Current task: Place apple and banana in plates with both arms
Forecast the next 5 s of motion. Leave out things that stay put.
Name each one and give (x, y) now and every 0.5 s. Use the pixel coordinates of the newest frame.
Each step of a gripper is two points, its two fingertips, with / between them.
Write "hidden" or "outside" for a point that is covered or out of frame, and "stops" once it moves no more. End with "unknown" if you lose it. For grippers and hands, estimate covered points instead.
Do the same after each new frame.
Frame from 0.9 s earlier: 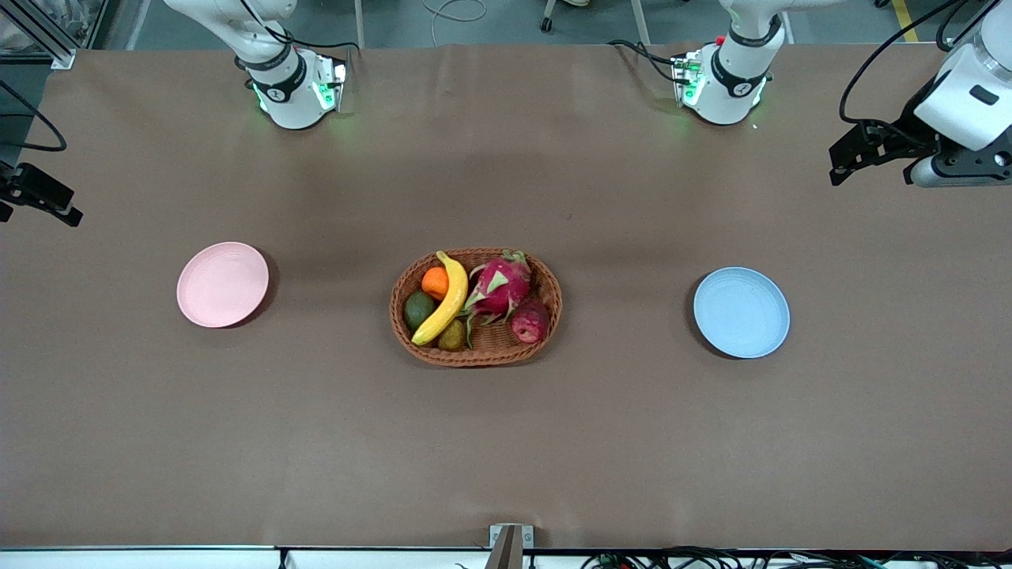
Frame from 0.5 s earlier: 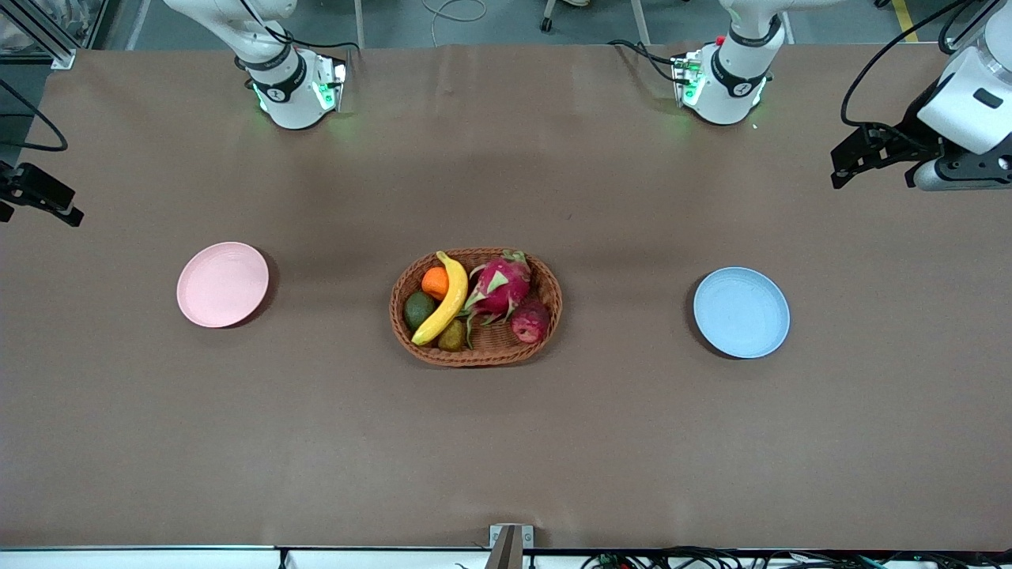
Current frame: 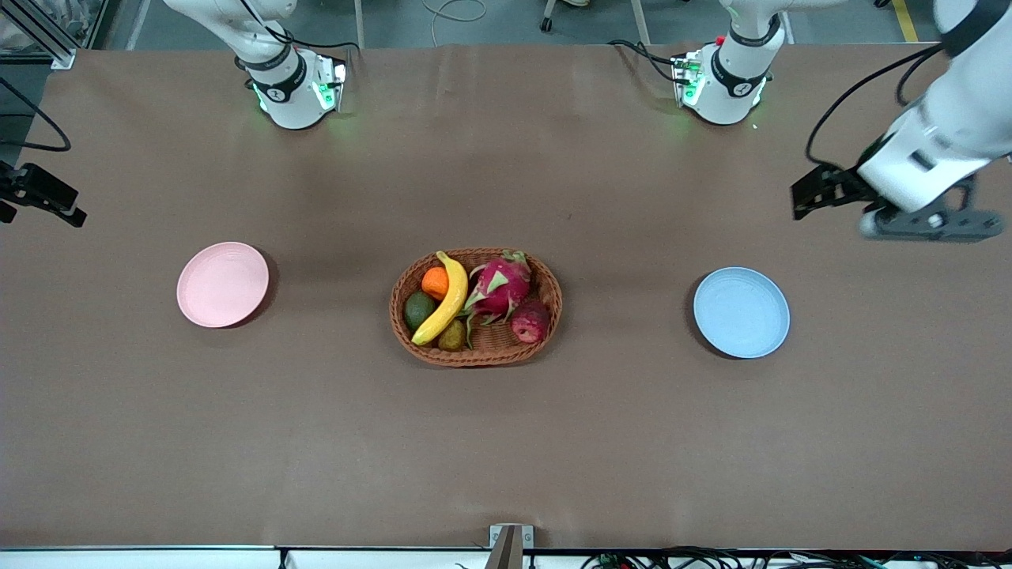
yellow banana: (446, 300) (446, 300) (446, 300) (446, 300) (446, 300) (446, 300) (446, 300) (446, 301) (427, 303) (302, 310) (215, 307)
dark red apple: (530, 322) (530, 322) (530, 322) (530, 322) (530, 322) (530, 322) (530, 322) (535, 323) (584, 324) (672, 324) (734, 325)
robot's left gripper: (796, 215)/(861, 218) (698, 262)/(755, 259) (596, 306)/(643, 291) (533, 334)/(572, 312) (511, 340)/(545, 314) (509, 338)/(541, 312) (511, 337)/(543, 312) (517, 334)/(542, 314) (570, 336)/(597, 311) (687, 335)/(718, 314) (733, 342)/(761, 322)
robot's right gripper: (16, 218)/(82, 222) (111, 249)/(172, 245) (226, 284)/(276, 281) (360, 291)/(405, 300) (416, 299)/(444, 317) (429, 305)/(452, 321) (433, 304)/(454, 319) (436, 304)/(455, 318) (433, 310)/(448, 319) (323, 321)/(340, 328) (195, 308)/(212, 310)

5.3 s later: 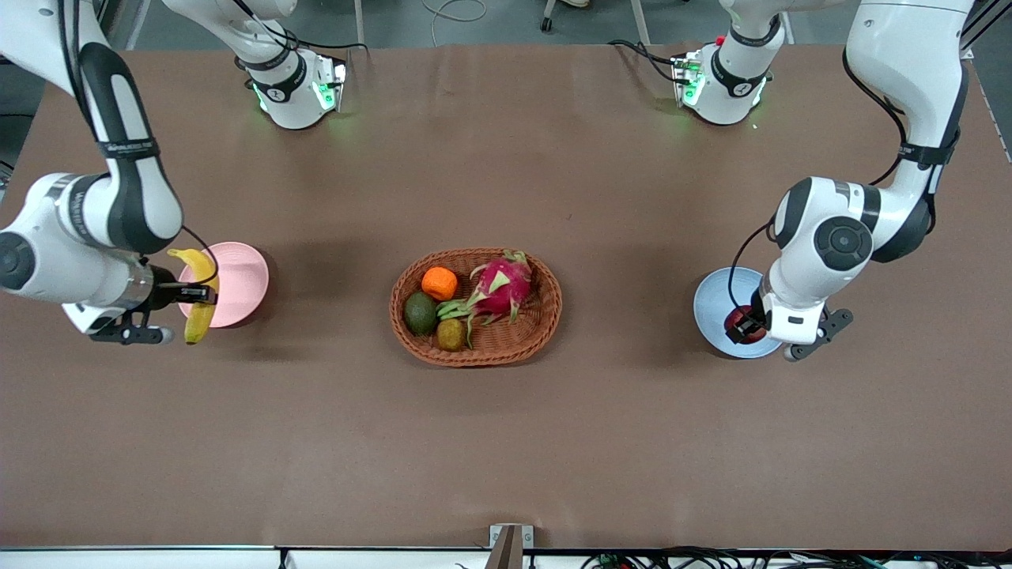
yellow banana: (199, 296) (209, 283) (212, 278) (217, 280) stops
robot's left gripper: (736, 337)/(762, 318) (735, 321)/(760, 303) (744, 318)/(770, 301) (741, 325)/(765, 308) (745, 330)/(777, 308) (755, 314)/(797, 291) (776, 297)/(831, 277) (829, 251)/(894, 238) (849, 208)/(917, 205) (835, 176)/(901, 173) (836, 172)/(902, 168)
robot's right gripper: (197, 298)/(214, 298) (205, 286)/(221, 286) (207, 282)/(223, 283) (207, 281)/(234, 283) (115, 276)/(164, 276) (43, 259)/(102, 265) (15, 255)/(78, 262) (10, 256)/(73, 262) (1, 248)/(65, 255) (12, 230)/(76, 236) (22, 215)/(84, 220)

